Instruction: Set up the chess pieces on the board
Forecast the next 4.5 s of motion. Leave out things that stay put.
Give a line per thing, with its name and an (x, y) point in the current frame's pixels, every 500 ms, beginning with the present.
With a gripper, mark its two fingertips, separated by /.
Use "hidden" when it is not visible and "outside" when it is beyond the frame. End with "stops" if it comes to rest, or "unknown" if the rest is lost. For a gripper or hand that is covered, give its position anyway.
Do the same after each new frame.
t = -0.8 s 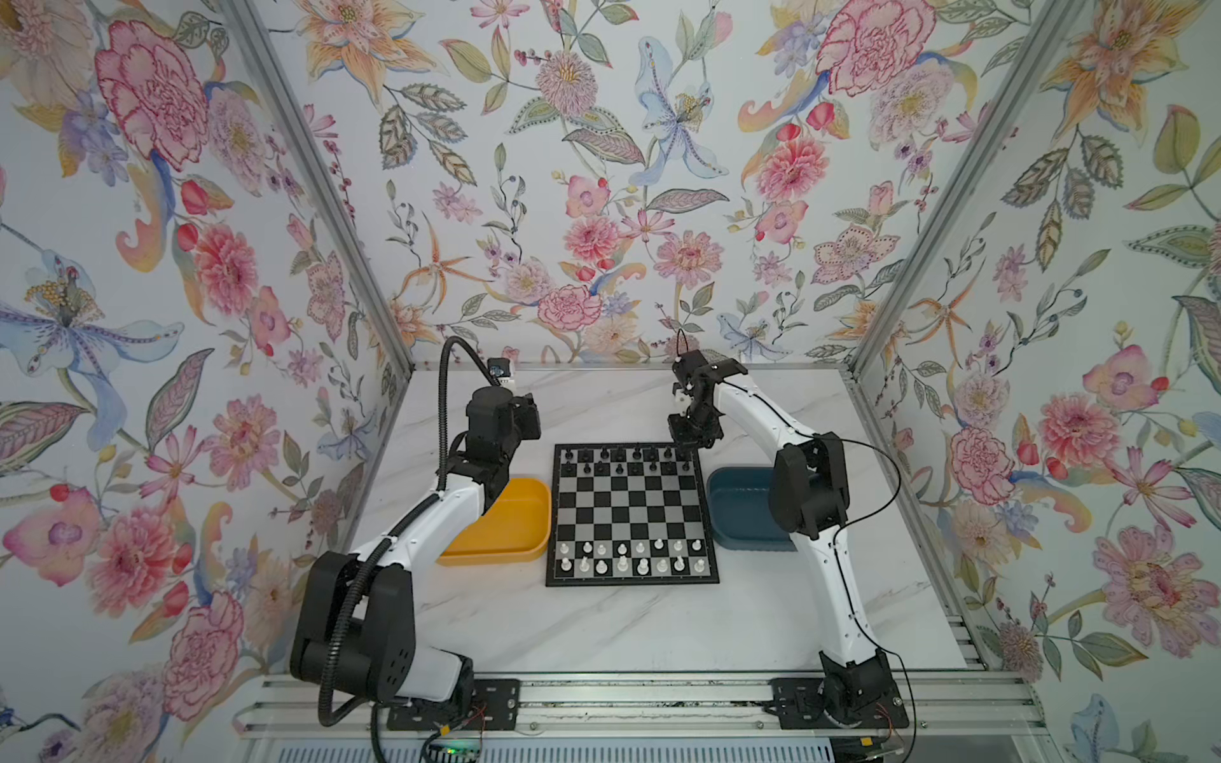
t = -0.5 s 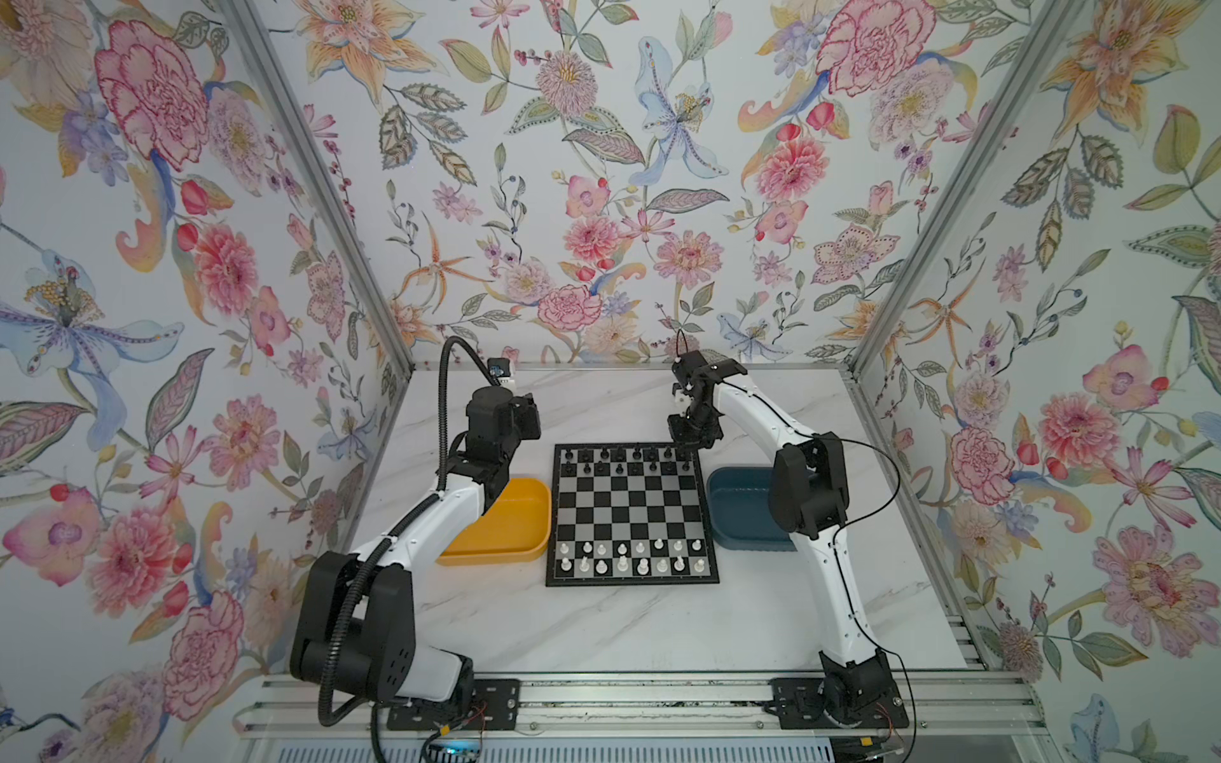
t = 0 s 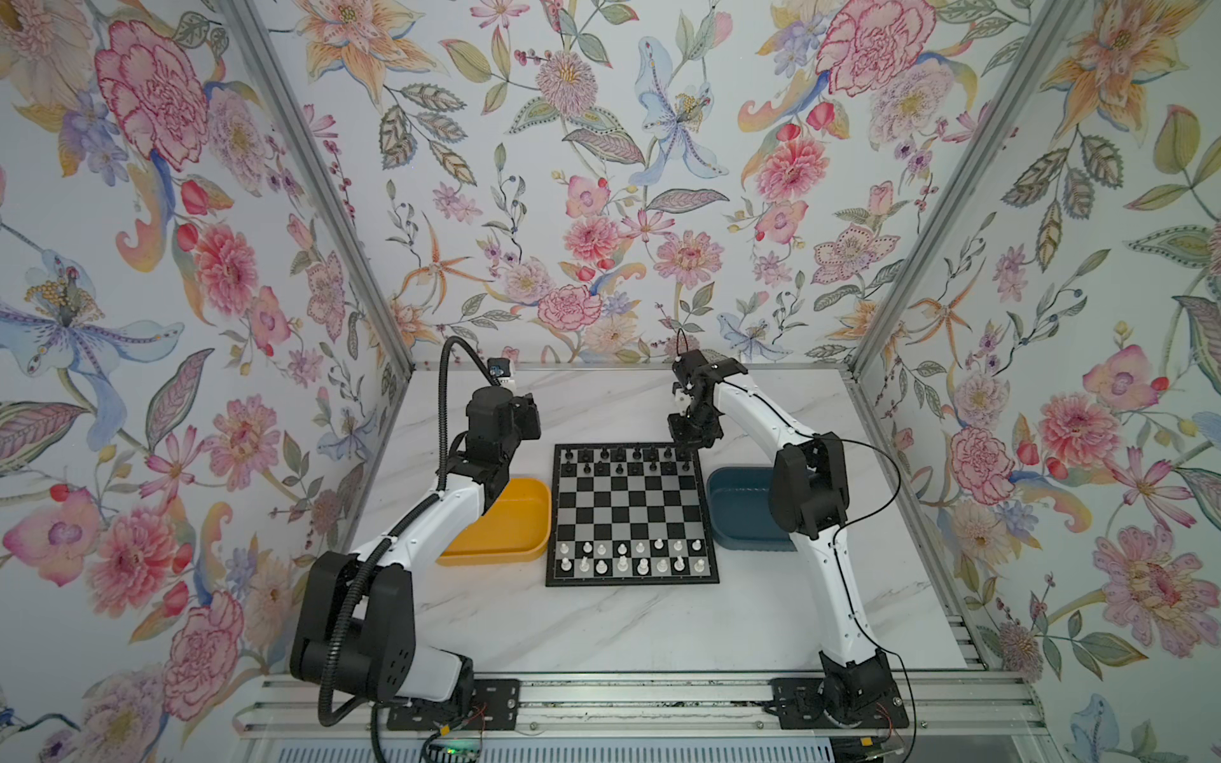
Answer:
robot's left gripper: (511, 398)/(530, 397) (511, 398)/(530, 397) (503, 394)/(524, 393) (481, 395)/(512, 393) (452, 426)/(507, 420) (422, 490)/(475, 478) (430, 496)/(480, 489) (439, 497)/(489, 496) (425, 471)/(475, 462) (426, 472)/(477, 463)
robot's right gripper: (677, 450)/(689, 449) (676, 448)/(690, 447) (690, 409)/(705, 407) (725, 397)/(761, 392) (760, 453)/(815, 441) (775, 477)/(827, 470) stops

